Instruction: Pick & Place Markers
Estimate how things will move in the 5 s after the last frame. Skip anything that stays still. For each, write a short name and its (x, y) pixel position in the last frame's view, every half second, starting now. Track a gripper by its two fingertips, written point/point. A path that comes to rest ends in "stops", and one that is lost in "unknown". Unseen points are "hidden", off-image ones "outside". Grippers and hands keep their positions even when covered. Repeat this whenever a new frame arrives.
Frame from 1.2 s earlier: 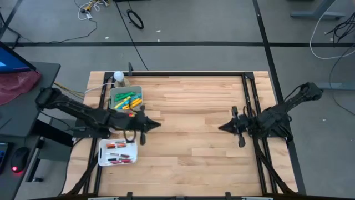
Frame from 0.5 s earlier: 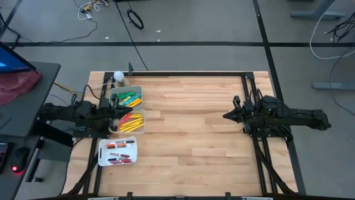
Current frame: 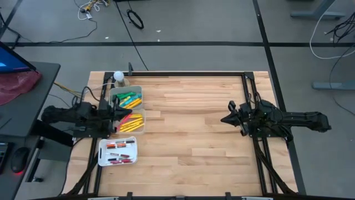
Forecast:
robot's left gripper: (132, 111)/(132, 111) (138, 112)/(138, 112) (139, 114)/(139, 114) (139, 116)/(139, 117) (139, 116)/(139, 116) (139, 116)/(139, 116) (139, 116)/(139, 116) (139, 116)/(139, 116) (139, 116)/(139, 116) (139, 116)/(139, 116) (138, 122)/(138, 123)

